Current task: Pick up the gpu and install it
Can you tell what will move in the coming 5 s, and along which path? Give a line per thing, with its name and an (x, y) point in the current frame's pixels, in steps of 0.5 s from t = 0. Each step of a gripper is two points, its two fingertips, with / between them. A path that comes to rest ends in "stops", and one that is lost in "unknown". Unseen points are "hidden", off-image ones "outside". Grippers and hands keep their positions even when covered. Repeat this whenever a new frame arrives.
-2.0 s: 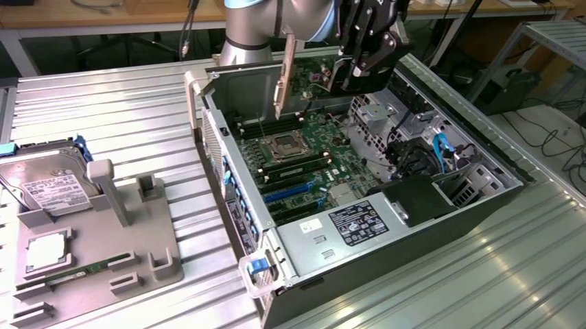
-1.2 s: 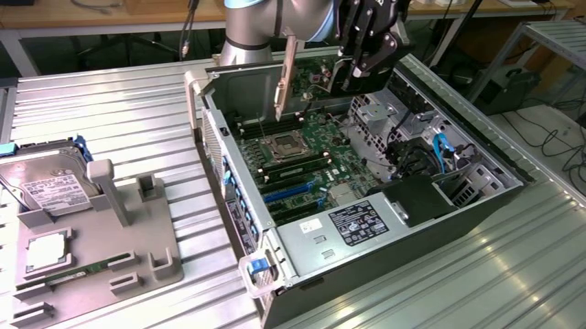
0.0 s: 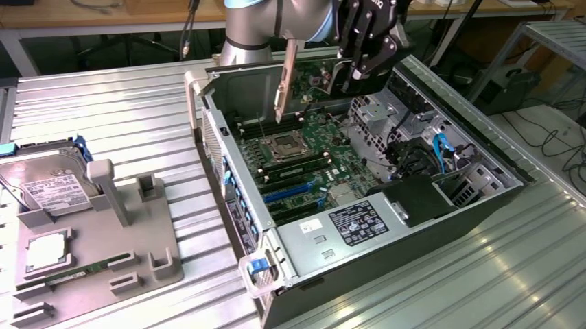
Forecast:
graphics card: (332, 78) (332, 78) (332, 79) (332, 81) (331, 83) (330, 84) (330, 87) (329, 89) (328, 92) stops
gripper: (342, 82)/(349, 90) (342, 83)/(349, 91) (341, 84)/(348, 92) (341, 85)/(348, 93) (341, 87)/(347, 95) (340, 88)/(347, 96) (340, 90)/(346, 98) (339, 91)/(346, 99) (338, 94)/(345, 102) stops

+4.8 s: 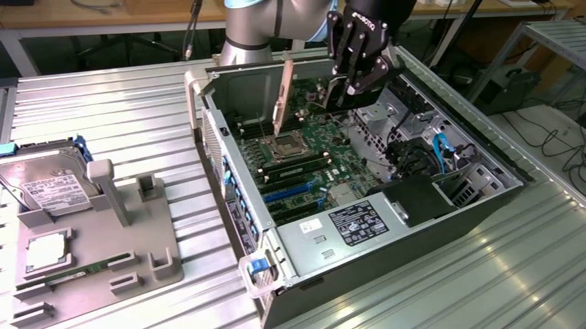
graphics card: (327, 95) (327, 96) (326, 98) (326, 99) (326, 100) (325, 101) (324, 103) (324, 104) stops

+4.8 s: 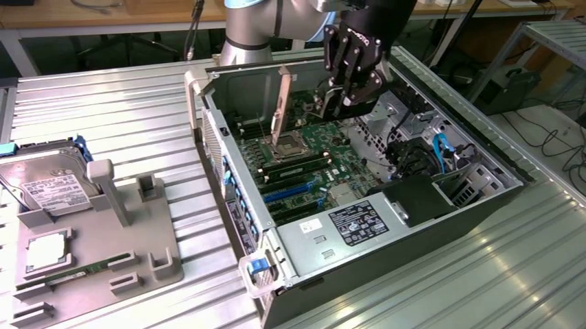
graphics card: (323, 106) (322, 110) (320, 113) (319, 117) (317, 121) (315, 124) (311, 127) (307, 130) (303, 133) (300, 137) (297, 141)
gripper: (334, 106)/(340, 114) (333, 108)/(339, 116) (332, 112)/(338, 120) (331, 116)/(336, 124) (328, 120)/(334, 128) (326, 123)/(332, 131) (326, 121)/(331, 129) (321, 124)/(326, 131) (312, 130)/(317, 137) (310, 134)/(315, 142) (308, 139)/(312, 146)

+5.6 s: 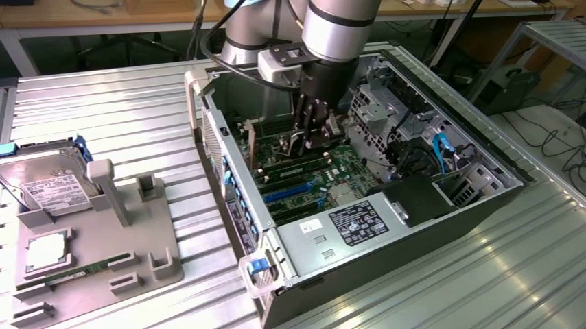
graphics card: (294, 145) (294, 149) (295, 152) (295, 155) (294, 159) (293, 162) (292, 165) (291, 168) (291, 170) stops
gripper: (301, 145)/(305, 153) (303, 153)/(307, 161) (302, 153)/(307, 161) (302, 156)/(307, 164) (301, 158)/(306, 166) (299, 161)/(304, 169) (300, 165)/(305, 173) (300, 166)/(304, 174) stops

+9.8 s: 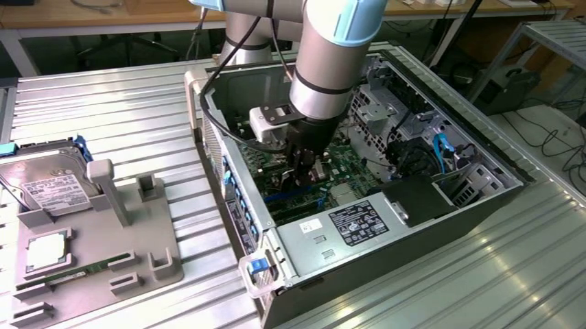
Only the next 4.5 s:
gripper: (291, 179)/(295, 187) (290, 180)/(294, 188) (290, 180)/(294, 188) (290, 183)/(293, 190) (289, 184)/(293, 191) (289, 183)/(293, 192) (289, 179)/(295, 190) (292, 169)/(298, 180) (293, 162)/(300, 173) (294, 164)/(299, 172)

